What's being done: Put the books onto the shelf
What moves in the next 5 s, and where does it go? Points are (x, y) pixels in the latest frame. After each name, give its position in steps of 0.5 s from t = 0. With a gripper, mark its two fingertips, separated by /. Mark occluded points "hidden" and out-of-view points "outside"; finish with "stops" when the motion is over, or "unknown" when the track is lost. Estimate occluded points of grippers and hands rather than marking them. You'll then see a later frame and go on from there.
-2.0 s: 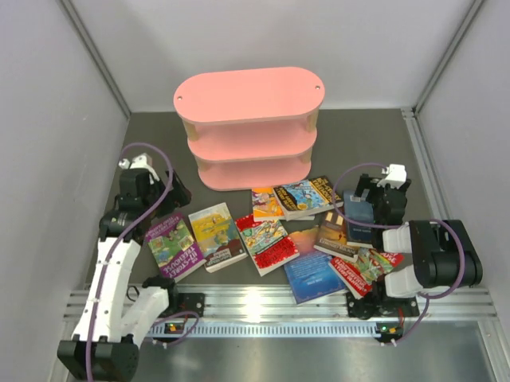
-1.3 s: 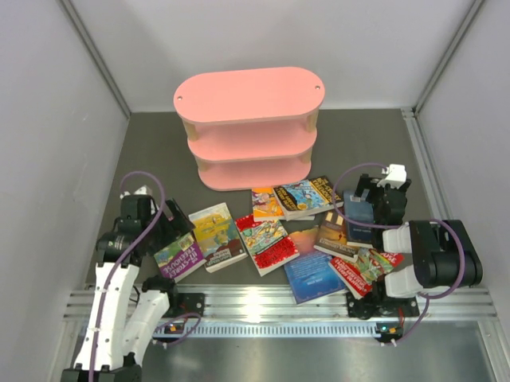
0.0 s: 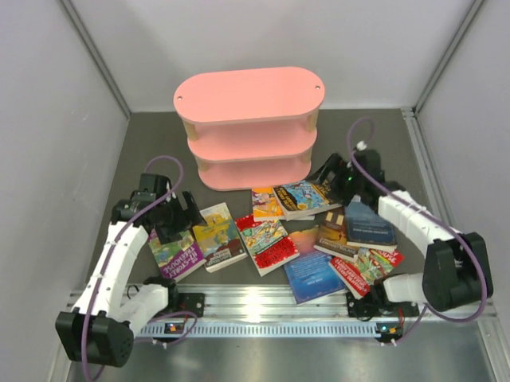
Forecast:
blue and black Treehouse book: (308, 197) (308, 197) (308, 197) (308, 197) (310, 195) (303, 196) (280, 200) (258, 200) (247, 188) (239, 167) (226, 147)
robot's left gripper: (182, 237)/(205, 224) (181, 237)/(205, 225) (181, 238)/(206, 228) (181, 239)/(207, 229) (181, 239)/(207, 229) (194, 234)/(218, 225) (215, 221)/(232, 213) (229, 216)/(241, 210) (229, 205)/(231, 204) (222, 179)/(225, 177) (208, 161)/(211, 159)
robot's right gripper: (310, 178)/(327, 193) (310, 188)/(324, 209) (312, 195)/(325, 218) (301, 196)/(314, 217) (314, 199)/(320, 206) (319, 200)/(320, 202) (288, 207)/(289, 208) (263, 200)/(265, 201) (254, 193)/(256, 194) (246, 167)/(250, 170) (233, 159)/(245, 169)

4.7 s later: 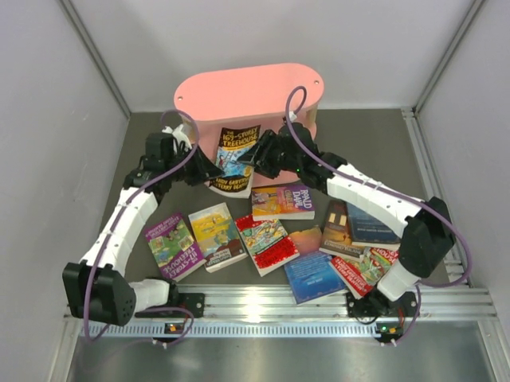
blue and black Treehouse book: (234, 161) (220, 137) (222, 130) (218, 135) (216, 141) (216, 142) (216, 142) (216, 142) (216, 142) (216, 142) (214, 137)
red illustrated book: (267, 243) (267, 243) (267, 243) (267, 243) (267, 243) (267, 243) (262, 242) (257, 242) (240, 211) (245, 212) (244, 199)
robot's left gripper: (219, 173)/(222, 172) (205, 152)/(208, 150) (206, 145)/(211, 139) (194, 153)/(207, 141) (188, 179)/(206, 167) (196, 200)/(213, 187) (194, 210)/(211, 197) (191, 215)/(209, 202) (190, 215)/(208, 203) (191, 218)/(209, 205) (192, 219)/(210, 207)
robot's right gripper: (239, 160)/(248, 167) (236, 170)/(249, 181) (240, 177)/(253, 189) (251, 189)/(265, 200) (279, 230)/(297, 239) (280, 236)/(299, 244) (271, 252)/(276, 254) (268, 247)/(270, 248) (254, 223)/(257, 224) (258, 223)/(260, 224) (245, 204)/(246, 205)

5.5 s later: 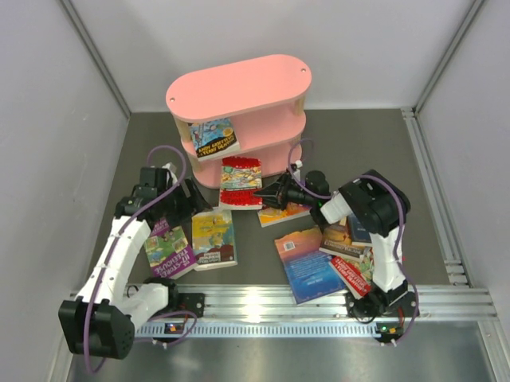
red illustrated book: (241, 183) (239, 173) (234, 166) (229, 165) (230, 171) (239, 181) (243, 185) (240, 184) (231, 180) (224, 173) (220, 167)
robot's right gripper: (254, 193)/(254, 195) (253, 182)/(253, 184) (243, 173)/(243, 175) (241, 176)/(241, 178) (239, 165)/(238, 179) (255, 185)/(264, 200) (261, 197)/(274, 206) (259, 208)/(267, 212) (251, 198)/(257, 201) (242, 189)/(246, 192) (234, 186)/(237, 189)

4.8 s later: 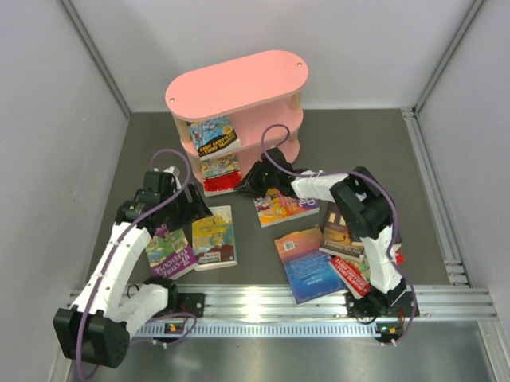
yellow illustrated book: (214, 238) (214, 238) (214, 238) (214, 238) (214, 238) (214, 238) (217, 238) (230, 211) (234, 184) (236, 168) (232, 163)
robot's left gripper: (190, 223)/(211, 214) (190, 223)/(211, 214) (190, 223)/(212, 215) (187, 233)/(206, 223) (189, 246)/(210, 236) (198, 248)/(212, 239) (201, 246)/(212, 237) (200, 233)/(218, 218) stops
robot's right gripper: (235, 189)/(238, 192) (235, 182)/(239, 185) (233, 173)/(245, 187) (238, 207)/(255, 218) (230, 224)/(250, 232) (222, 232)/(233, 236) (231, 237)/(235, 238) (237, 210)/(240, 212) (245, 183)/(246, 186) (256, 165)/(256, 169) (247, 163)/(247, 166)

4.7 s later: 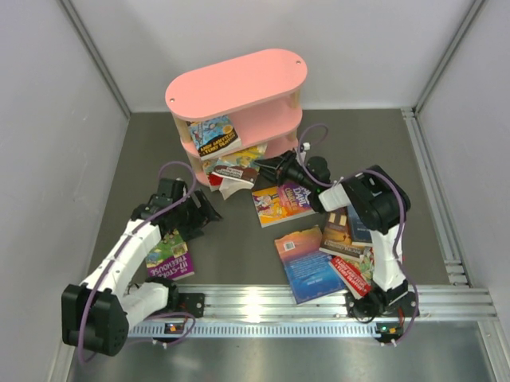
yellow illustrated book: (239, 164) (229, 163) (230, 163) (231, 162) (231, 162) (231, 162) (231, 162) (227, 162) (223, 162) stops
robot's left gripper: (203, 232)/(221, 219) (203, 233)/(221, 220) (203, 233)/(221, 221) (203, 237)/(221, 225) (203, 238)/(221, 227) (202, 241)/(220, 229) (200, 232)/(218, 220) (194, 238)/(212, 226) (191, 243)/(209, 230) stops
robot's right gripper: (254, 162)/(254, 165) (244, 162)/(244, 164) (248, 163)/(251, 165) (243, 154)/(255, 166) (256, 164)/(271, 176) (271, 164)/(271, 164) (264, 162)/(264, 162) (248, 159)/(248, 159) (240, 152)/(240, 152) (237, 154)/(237, 154) (262, 155)/(275, 174)

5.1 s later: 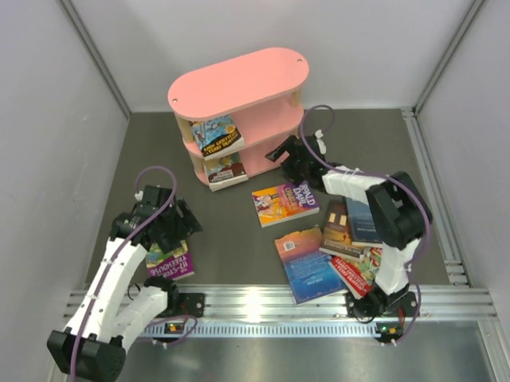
purple Treehouse book: (167, 250) (167, 250) (168, 250) (169, 249) (172, 247) (192, 239) (207, 234) (208, 234) (211, 232) (219, 228) (225, 232)
robot's left gripper: (181, 244)/(201, 229) (152, 235)/(171, 216) (143, 253)/(151, 230) (147, 257)/(155, 237) (156, 250)/(168, 232) (204, 219)/(210, 200) (204, 215)/(213, 195) (177, 230)/(193, 215) (184, 238)/(199, 224) (200, 240)/(212, 226) (206, 249)/(217, 233)
robot's right gripper: (266, 157)/(282, 174) (221, 223)/(244, 229) (228, 239)/(252, 242) (231, 239)/(255, 242) (231, 238)/(253, 242) (230, 236)/(251, 242) (229, 232)/(248, 240) (225, 229)/(244, 240) (212, 225)/(230, 239) (212, 227)/(223, 238) (221, 235)/(231, 243)

